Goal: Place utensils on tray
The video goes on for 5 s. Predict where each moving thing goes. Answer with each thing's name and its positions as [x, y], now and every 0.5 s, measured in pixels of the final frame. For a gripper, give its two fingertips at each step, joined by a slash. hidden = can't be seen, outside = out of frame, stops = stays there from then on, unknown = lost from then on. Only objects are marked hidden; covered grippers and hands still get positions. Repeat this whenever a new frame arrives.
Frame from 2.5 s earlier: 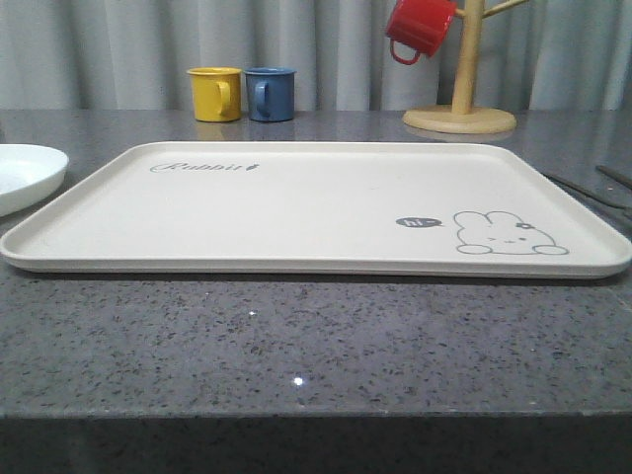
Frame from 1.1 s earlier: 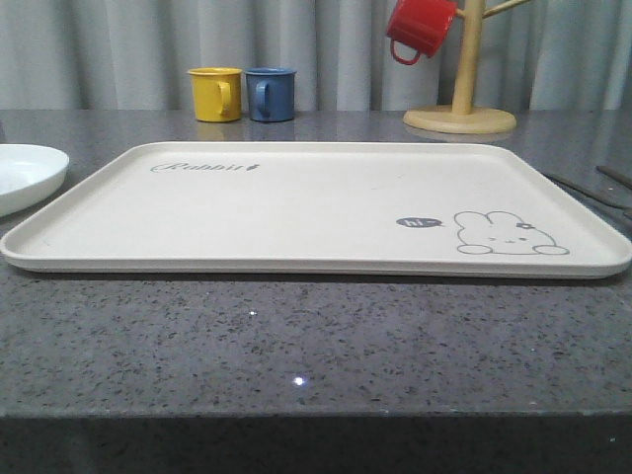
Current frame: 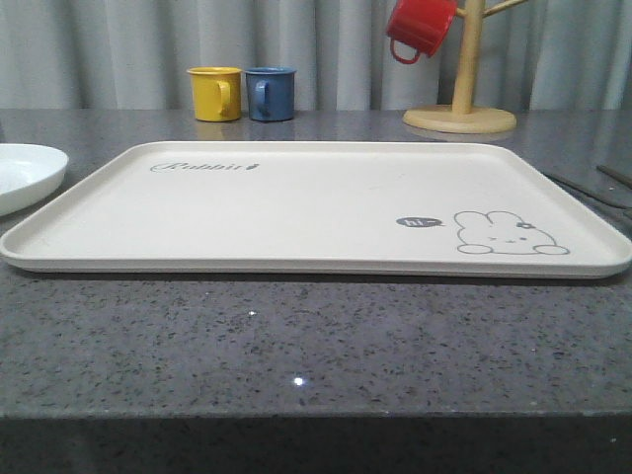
white round plate: [28, 178] [28, 178] [28, 178] [28, 178] [35, 177] [66, 72] [192, 151] [200, 173] [209, 195] [212, 202] [212, 202]
left gripper: outside outside outside outside outside outside [115, 137]/[99, 152] [102, 91]/[117, 91] [90, 45]/[135, 30] outside outside

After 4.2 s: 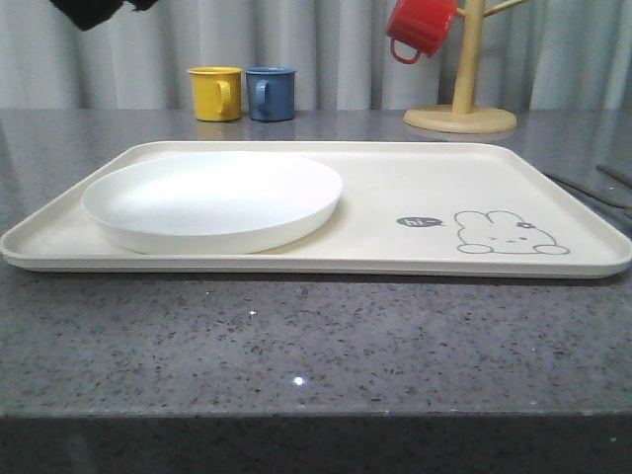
metal fork: [595, 197] [595, 197] [595, 197] [596, 197] [597, 197] [598, 197] [579, 174] [554, 144] [493, 149] [416, 197] [413, 207]
right gripper: outside outside outside outside outside [599, 207]/[616, 214] [568, 180]/[585, 187] [526, 144]/[542, 151] [462, 145]/[478, 149] [395, 190]/[416, 191] [403, 172]/[441, 172]

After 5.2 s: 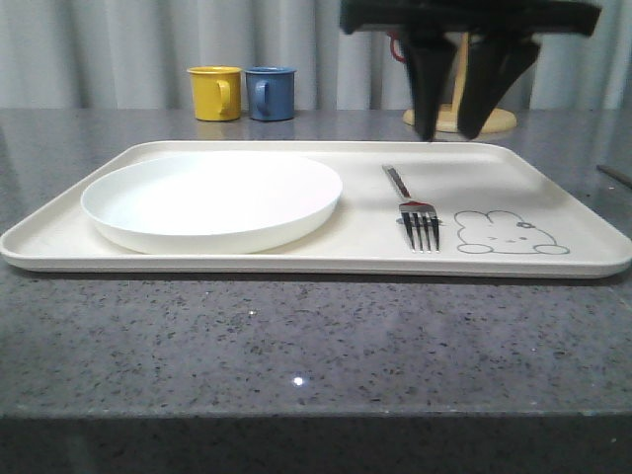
pair of metal chopsticks: [616, 176] [616, 176] [616, 176] [616, 176] [602, 175] [535, 173] [475, 178] [473, 194] [472, 204] stops
right gripper: [426, 138]/[469, 136] outside outside outside outside outside [466, 179]/[486, 187] [463, 194]/[485, 202] [470, 167]/[499, 175] [625, 119]/[630, 126] outside

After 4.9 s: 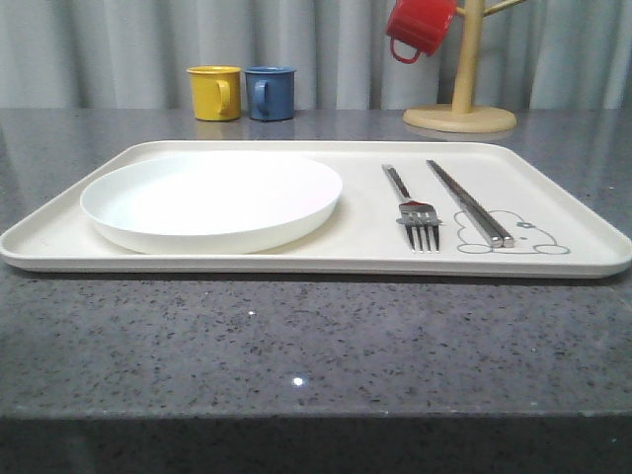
metal spoon: hidden hidden hidden [589, 149] [568, 171] [547, 193] [534, 206] stops
right gripper: outside outside outside [566, 149]/[585, 157] [551, 125]/[577, 132] [535, 101]/[569, 106] [526, 87]/[564, 91] outside outside outside outside

